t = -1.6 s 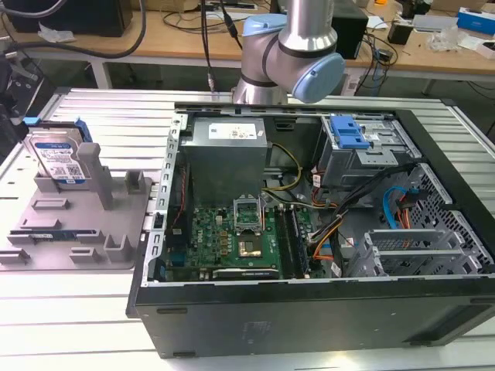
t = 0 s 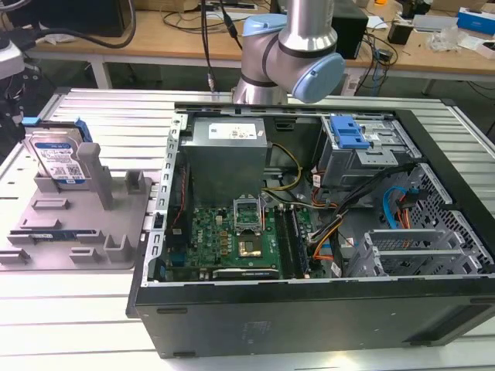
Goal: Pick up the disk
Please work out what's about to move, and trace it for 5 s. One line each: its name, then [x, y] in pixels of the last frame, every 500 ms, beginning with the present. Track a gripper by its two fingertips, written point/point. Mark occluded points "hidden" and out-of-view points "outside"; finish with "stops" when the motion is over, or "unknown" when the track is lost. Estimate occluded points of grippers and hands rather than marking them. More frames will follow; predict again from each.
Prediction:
black robot gripper: [21, 139]/[27, 129] [21, 139]/[27, 129] [21, 140]/[28, 128] [21, 140]/[28, 128] [20, 140]/[29, 128] [17, 141]/[30, 128] [15, 142]/[30, 128] [13, 143]/[31, 128] [13, 144]/[32, 128] stops

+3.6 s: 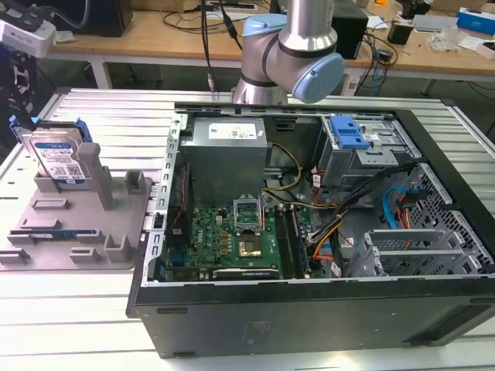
black robot gripper: [12, 143]/[31, 128] [13, 144]/[32, 127] [13, 146]/[34, 126] [13, 147]/[35, 126] [14, 148]/[36, 125] [15, 147]/[37, 124] [19, 144]/[38, 122] [16, 136]/[36, 117] [12, 126]/[34, 111] [8, 120]/[30, 106] [4, 120]/[26, 106]

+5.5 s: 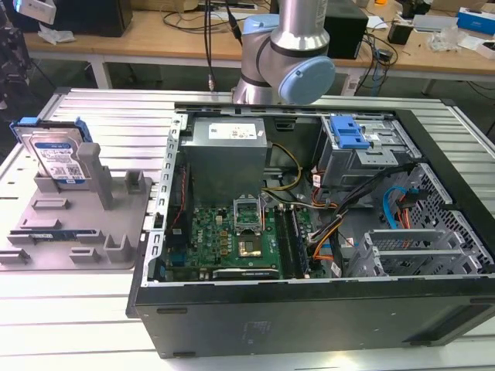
black robot gripper: [4, 121]/[26, 107] [4, 121]/[26, 107] [5, 122]/[27, 108] [7, 124]/[28, 110] [9, 126]/[29, 112] [12, 128]/[31, 113] [15, 130]/[33, 115] [19, 131]/[36, 116] [23, 134]/[38, 118] [25, 136]/[40, 120] [26, 138]/[40, 121]

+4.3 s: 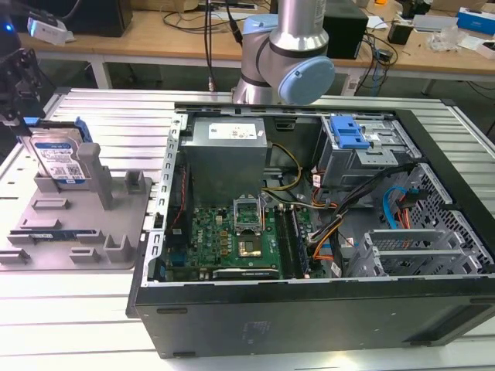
black robot gripper: [25, 135]/[39, 119] [25, 137]/[40, 120] [26, 139]/[41, 122] [27, 141]/[42, 123] [28, 143]/[42, 125] [29, 144]/[43, 126] [29, 144]/[44, 127] stops

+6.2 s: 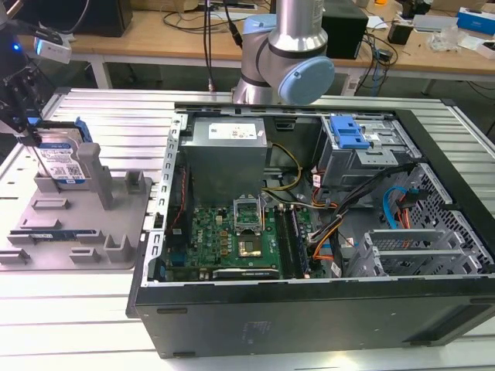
hard disk in blue caddy: [56, 153] [56, 153] [56, 153] [56, 153] [53, 148] [50, 141] [46, 132] [39, 117] [31, 97] [23, 78] [16, 59]
black robot gripper: [35, 145]/[40, 136] [35, 145]/[40, 136] [35, 145]/[40, 136] [35, 145]/[40, 136] [31, 139]/[37, 130] [27, 130]/[32, 121] [20, 118]/[25, 109] [14, 98]/[19, 90] [10, 74]/[13, 66] [6, 50]/[8, 42] [2, 25]/[2, 17]

